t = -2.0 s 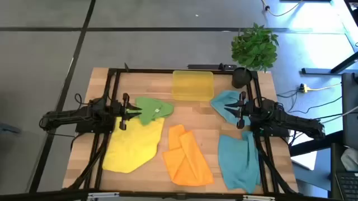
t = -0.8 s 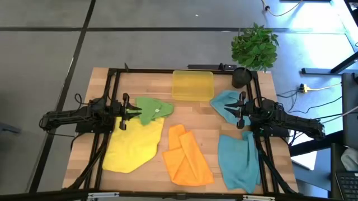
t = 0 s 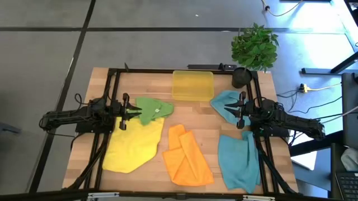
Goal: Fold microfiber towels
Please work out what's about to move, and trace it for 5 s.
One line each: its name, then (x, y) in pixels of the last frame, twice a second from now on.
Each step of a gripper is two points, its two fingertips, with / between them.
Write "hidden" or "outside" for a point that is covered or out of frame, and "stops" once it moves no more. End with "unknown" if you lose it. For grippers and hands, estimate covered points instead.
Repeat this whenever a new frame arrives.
robot's right gripper: (224, 108)/(225, 106) (224, 108)/(225, 106) (224, 108)/(225, 106) (224, 108)/(225, 106) (224, 108)/(225, 106) (224, 108)/(225, 106) (224, 108)/(225, 106) (224, 108)/(225, 106) (224, 108)/(225, 106) (225, 108)/(226, 105) (235, 111)/(235, 108)

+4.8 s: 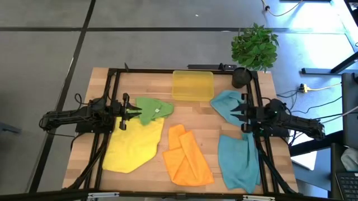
orange microfiber towel: (186, 159) (186, 159) (186, 159) (186, 159) (186, 159) (186, 158) (186, 158) (187, 156) (189, 149) stops
robot's left gripper: (142, 110)/(142, 113) (142, 110)/(142, 113) (142, 110)/(142, 113) (142, 110)/(142, 113) (142, 109)/(141, 112) (142, 109)/(141, 112) (141, 109)/(141, 112) (140, 106)/(140, 109) (146, 113)/(145, 116) (159, 120)/(159, 123) (185, 123)/(184, 127)
robot's right gripper: (231, 115)/(231, 112) (233, 110)/(232, 107) (218, 120)/(217, 117) (205, 125)/(205, 122) (194, 132)/(194, 125) (191, 136)/(190, 130) (190, 133)/(190, 132) (192, 126)/(192, 126) (200, 120)/(200, 120) (201, 116)/(201, 116) (201, 116)/(201, 116)

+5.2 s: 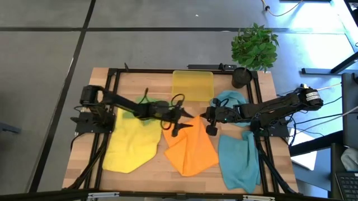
orange microfiber towel: (190, 146) (190, 147) (190, 147) (190, 147) (190, 147) (190, 147) (189, 144) (189, 140) (189, 139) (190, 136) (189, 130)
robot's left gripper: (194, 117)/(194, 125) (197, 115)/(195, 123) (197, 117)/(196, 125) (199, 119)/(197, 126) (197, 117)/(197, 122) (196, 123)/(196, 123) (191, 116)/(191, 116) (189, 119)/(189, 119) (189, 118)/(189, 118) (190, 115)/(190, 115) (189, 113)/(189, 113)
robot's right gripper: (200, 116)/(200, 116) (197, 120)/(197, 120) (196, 120)/(196, 120) (197, 120)/(197, 120) (197, 120)/(197, 120) (197, 121)/(197, 119) (202, 127)/(202, 122) (208, 134)/(209, 128) (210, 132)/(211, 127) (211, 135)/(211, 130) (210, 133)/(210, 131)

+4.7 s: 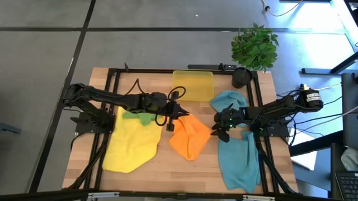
orange microfiber towel: (190, 135) (189, 127) (189, 119) (189, 116) (189, 124) (188, 145) (187, 146) (188, 135) stops
robot's left gripper: (190, 114)/(190, 114) (189, 113)/(189, 113) (185, 103)/(185, 103) (177, 98)/(177, 98) (170, 123)/(170, 123) (160, 136)/(160, 136) (170, 122)/(170, 122) (167, 109)/(167, 109) (170, 104)/(170, 104) (168, 125)/(168, 125) (165, 135)/(165, 135)
robot's right gripper: (211, 135)/(211, 130) (210, 132)/(210, 132) (209, 119)/(209, 119) (219, 100)/(219, 100) (219, 122)/(219, 122) (228, 137)/(228, 137) (225, 122)/(225, 122) (219, 110)/(219, 110) (218, 102)/(218, 102) (214, 128)/(214, 128) (214, 136)/(214, 136)

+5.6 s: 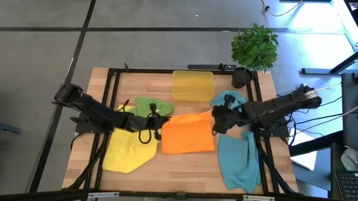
robot's left gripper: (171, 117)/(171, 117) (169, 129)/(169, 129) (167, 142)/(167, 142) (167, 146)/(167, 146) (168, 144)/(167, 148) (169, 140)/(168, 145) (171, 133)/(171, 137) (171, 129)/(171, 133) (171, 125)/(172, 129) (166, 115)/(167, 118) (171, 118)/(171, 121)
robot's right gripper: (215, 110)/(215, 110) (215, 125)/(216, 125) (213, 141)/(213, 141) (215, 149)/(215, 149) (214, 154)/(213, 148) (213, 147)/(212, 141) (208, 140)/(207, 135) (208, 128)/(209, 123) (208, 130)/(209, 126) (210, 122)/(212, 118) (208, 121)/(210, 117)

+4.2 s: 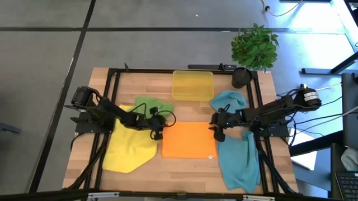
orange microfiber towel: (189, 140) (188, 137) (188, 135) (188, 134) (188, 132) (189, 131) (190, 130) (190, 129) (191, 128) (191, 130) (190, 133)
robot's left gripper: (166, 120)/(167, 124) (166, 115)/(167, 119) (174, 119)/(174, 123) (170, 114)/(171, 118) (168, 114)/(169, 118) (167, 120)/(168, 124) (167, 130)/(167, 134) (168, 138)/(168, 143) (167, 124)/(167, 128) (166, 129)/(167, 133) (168, 142)/(168, 146)
robot's right gripper: (209, 128)/(210, 123) (210, 122)/(212, 118) (207, 124)/(209, 119) (209, 143)/(209, 138) (210, 145)/(210, 140) (212, 137)/(213, 133) (214, 133)/(216, 128) (213, 123)/(214, 119) (212, 123)/(213, 119) (212, 123)/(213, 118) (206, 120)/(207, 115)

